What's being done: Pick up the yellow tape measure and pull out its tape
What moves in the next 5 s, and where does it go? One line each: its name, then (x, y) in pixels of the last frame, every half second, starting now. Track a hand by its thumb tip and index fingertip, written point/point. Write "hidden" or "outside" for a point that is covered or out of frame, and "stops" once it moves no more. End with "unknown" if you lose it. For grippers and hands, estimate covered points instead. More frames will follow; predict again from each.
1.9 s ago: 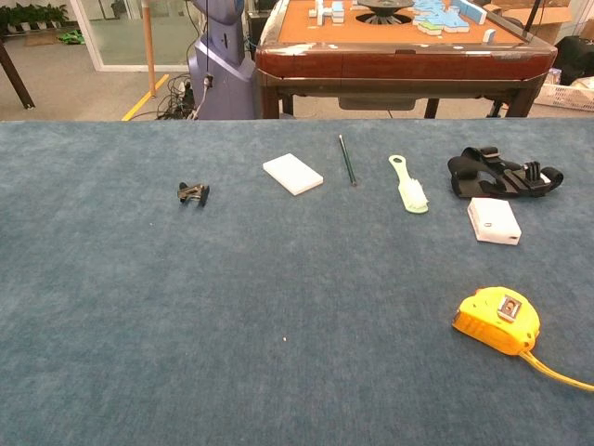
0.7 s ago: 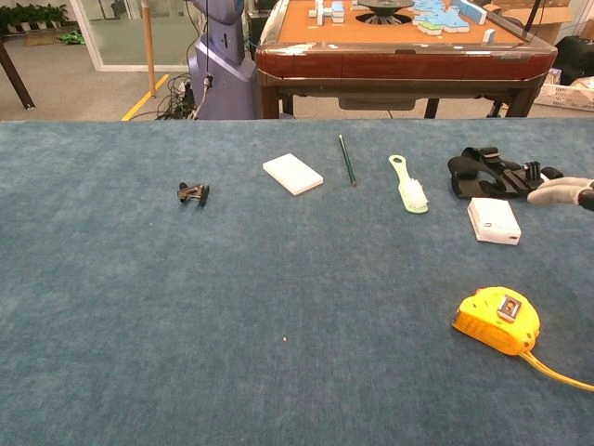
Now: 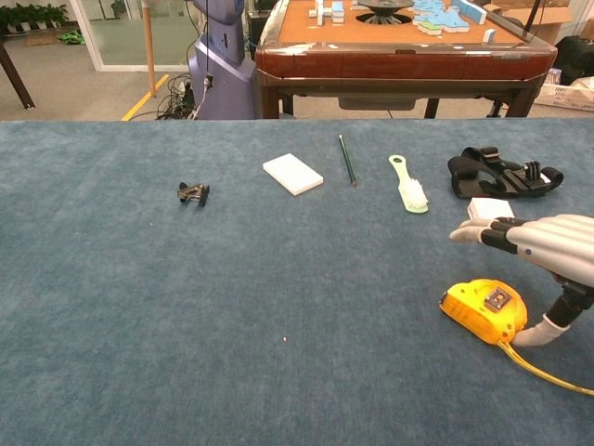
yellow tape measure: (485, 310) (445, 266) (439, 260) (442, 256) (445, 253) (445, 254) (446, 258) (450, 267) (445, 265) (411, 221) (347, 180)
right hand: (514, 340)/(451, 237) (474, 285)/(428, 199) (469, 295)/(420, 207) (467, 276)/(426, 190) (460, 276)/(419, 192) (463, 295)/(415, 223) (464, 297)/(415, 227) (462, 297)/(422, 239) (454, 290)/(421, 241) (417, 246)/(390, 196) (350, 206)/(333, 153)

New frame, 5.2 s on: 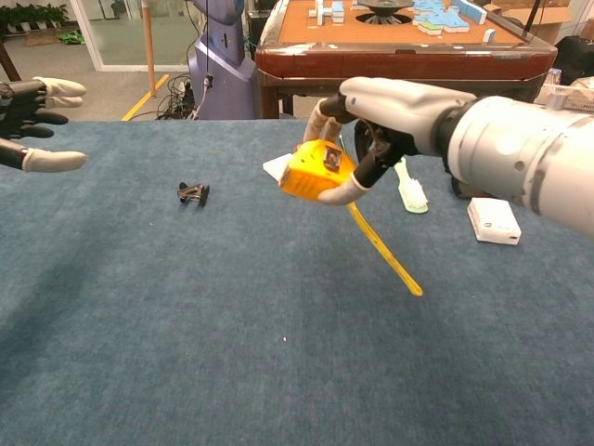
yellow tape measure: (317, 171) (274, 164) (258, 161) (244, 165) (234, 173) (225, 175) (226, 179) (226, 182) (227, 184) (231, 184) (236, 183)
left hand: (84, 159)/(84, 90) (141, 167)/(132, 104) (163, 166)/(147, 104) (173, 169)/(155, 110) (188, 174)/(168, 116) (199, 179)/(179, 121) (198, 181)/(178, 124) (189, 177)/(167, 122) (173, 172)/(149, 120) (159, 168)/(148, 134) (149, 164)/(153, 156)
right hand: (319, 197)/(307, 142) (274, 190)/(272, 136) (257, 186)/(262, 135) (240, 190)/(250, 140) (228, 195)/(240, 146) (218, 198)/(231, 149) (219, 201)/(231, 153) (221, 204)/(233, 156) (223, 206)/(234, 158) (226, 205)/(237, 158) (230, 204)/(241, 157)

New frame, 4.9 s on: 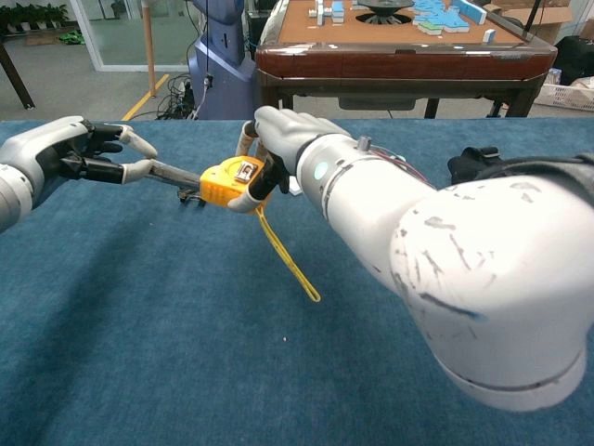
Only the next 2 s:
yellow tape measure: (235, 183) (239, 183) (245, 185) (271, 192) (315, 203)
left hand: (150, 164)/(155, 154) (145, 164)/(145, 161) (137, 164)/(138, 161) (120, 153)/(121, 151) (86, 143)/(89, 140)
right hand: (229, 204)/(240, 157) (233, 204)/(243, 157) (240, 205)/(250, 159) (268, 213)/(274, 166) (314, 224)/(314, 177)

